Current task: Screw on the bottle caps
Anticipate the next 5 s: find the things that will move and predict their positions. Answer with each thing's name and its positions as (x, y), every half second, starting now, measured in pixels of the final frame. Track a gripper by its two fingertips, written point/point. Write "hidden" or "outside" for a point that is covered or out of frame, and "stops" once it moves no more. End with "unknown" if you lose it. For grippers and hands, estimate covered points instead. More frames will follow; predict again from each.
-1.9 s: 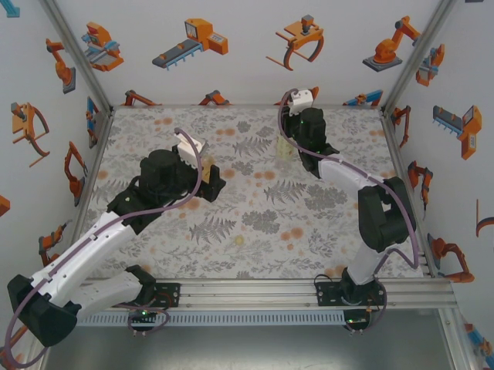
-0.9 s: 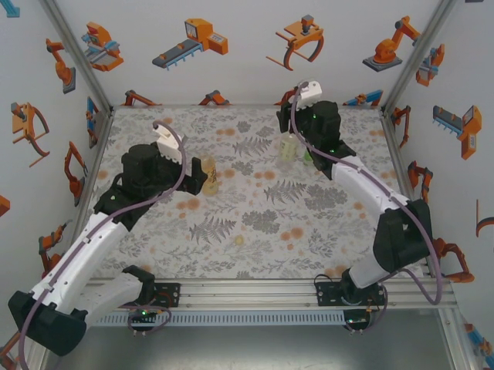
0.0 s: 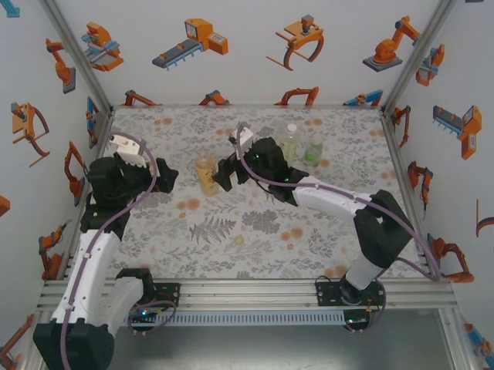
yellow-labelled bottle: (207, 174) (207, 175) (208, 175) (216, 171) (227, 171) (232, 174) (234, 174) (237, 173) (223, 160) (199, 150) (183, 148)
robot's left gripper: (147, 155)/(174, 161) (147, 155)/(174, 161) (149, 154)/(175, 162) (158, 154)/(182, 164) (194, 164)/(207, 187) (232, 170)/(234, 200) (246, 176)/(244, 202) (249, 182)/(247, 199) (234, 165)/(237, 181) (202, 148)/(209, 161) (186, 149)/(196, 159)
robot's right gripper: (212, 164)/(230, 150) (194, 162)/(210, 149) (192, 158)/(203, 150) (199, 156)/(210, 146) (213, 156)/(223, 144) (217, 168)/(222, 152) (222, 167)/(226, 150) (226, 171)/(231, 152) (238, 170)/(248, 148) (223, 191)/(233, 175) (229, 206)/(242, 201)

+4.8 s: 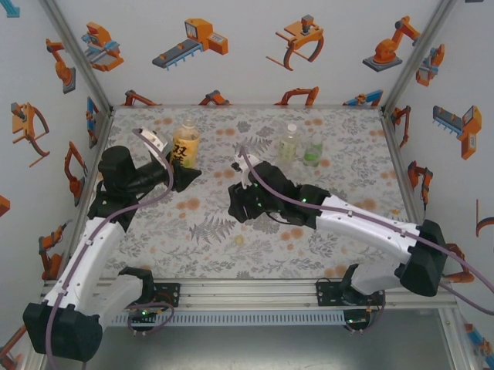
pale yellow bottle cap: (239, 240) (239, 240) (239, 240) (240, 240) (246, 234) (266, 225) (276, 224) stops
robot's right gripper: (227, 198)/(238, 191) (230, 218)/(242, 215) (229, 227)/(241, 224) (229, 229)/(240, 226) (233, 226)/(242, 223) (266, 211)/(275, 210) (269, 214)/(280, 213) stops

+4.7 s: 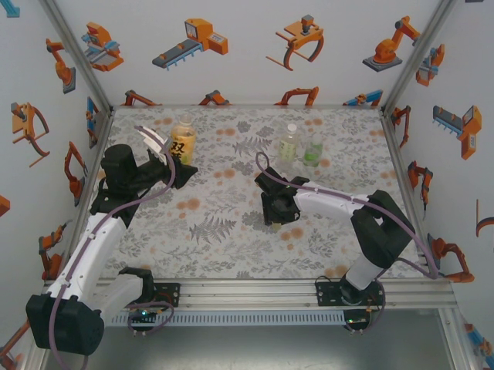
robot's right gripper: (268, 211)/(279, 210) (268, 211)/(279, 210) (268, 213)/(278, 212) (266, 210)/(276, 209) (266, 211)/(276, 210) (265, 212)/(276, 211) (268, 214)/(273, 214) (263, 207)/(268, 209) (275, 206)/(285, 209) (261, 204)/(274, 204) (261, 214)/(272, 213)

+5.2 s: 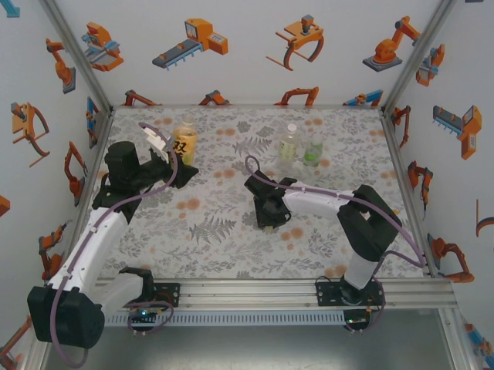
yellow-labelled bottle: (184, 145) (184, 145) (184, 145) (192, 152) (211, 171) (227, 189) (230, 200) (233, 210) (235, 218) (234, 211) (233, 203)
pale yellow bottle cap: (269, 228) (268, 228) (267, 228) (267, 221) (269, 203) (270, 192) (267, 201) (264, 211) (262, 217) (261, 209) (259, 201)
robot's left gripper: (186, 151)/(197, 159) (187, 151)/(197, 159) (187, 151)/(197, 159) (188, 151)/(198, 160) (212, 164)/(219, 178) (227, 192)/(228, 210) (232, 205)/(230, 223) (232, 208)/(230, 225) (234, 219)/(230, 236) (233, 217)/(229, 235) (230, 197)/(231, 215)
robot's right gripper: (261, 215)/(271, 214) (260, 217)/(270, 216) (260, 216)/(270, 215) (261, 216)/(269, 215) (255, 196)/(263, 193) (265, 187)/(271, 178) (261, 213)/(262, 201) (258, 217)/(259, 204) (259, 226)/(258, 214) (260, 228)/(259, 215) (262, 188)/(267, 184)

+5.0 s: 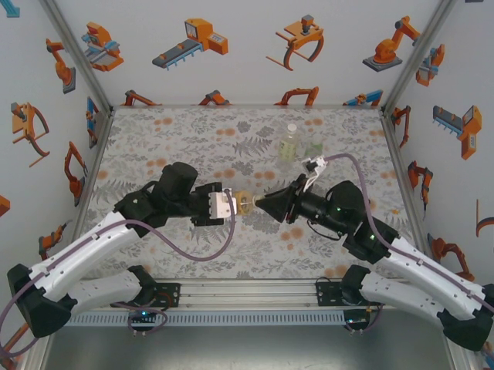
yellow-labelled bottle: (233, 203) (236, 202) (239, 201) (240, 201) (237, 203) (236, 203) (236, 203) (236, 205) (236, 209) (237, 212) (237, 215)
pale yellow bottle cap: (259, 201) (262, 200) (265, 198) (265, 198) (263, 200) (262, 200) (262, 200) (263, 203) (265, 208) (267, 212) (266, 215)
robot's left gripper: (230, 197)/(231, 215) (226, 193)/(229, 210) (237, 192)/(239, 210) (237, 195)/(238, 212) (232, 196)/(233, 213) (232, 195)/(233, 212) (232, 195)/(233, 213) (232, 195)/(233, 213) (233, 198)/(234, 217) (237, 206)/(236, 225) (238, 209)/(236, 228)
robot's right gripper: (263, 187)/(268, 184) (269, 180)/(272, 186) (269, 178)/(279, 186) (280, 175)/(290, 179) (273, 179)/(281, 186) (267, 182)/(274, 188) (270, 181)/(276, 187) (269, 181)/(275, 186) (264, 190)/(268, 184) (267, 214)/(267, 201) (265, 218)/(264, 204)

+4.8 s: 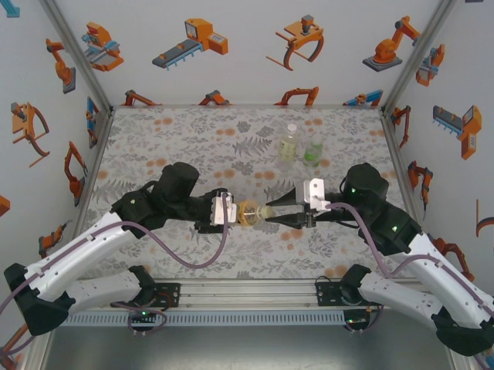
yellow-labelled bottle: (238, 213) (237, 218) (238, 203) (242, 195) (243, 196) (242, 198) (244, 200) (245, 201) (242, 212) (242, 216) (242, 216)
pale yellow bottle cap: (267, 212) (266, 219) (264, 199) (266, 190) (267, 191) (268, 194) (270, 197) (272, 200) (270, 212) (269, 217) (269, 217)
robot's left gripper: (239, 207)/(237, 226) (239, 215)/(236, 233) (236, 197)/(237, 215) (235, 186)/(238, 203) (238, 186)/(240, 203) (237, 192)/(239, 209) (241, 193)/(242, 211) (244, 195)/(244, 213) (243, 208)/(241, 226) stops
robot's right gripper: (266, 215)/(266, 202) (265, 224)/(264, 210) (265, 190)/(269, 182) (275, 173)/(280, 178) (278, 173)/(283, 179) (271, 178)/(277, 183) (272, 175)/(282, 182) (280, 171)/(293, 173) (277, 215)/(280, 194) (269, 226)/(267, 205) (264, 222)/(263, 208)

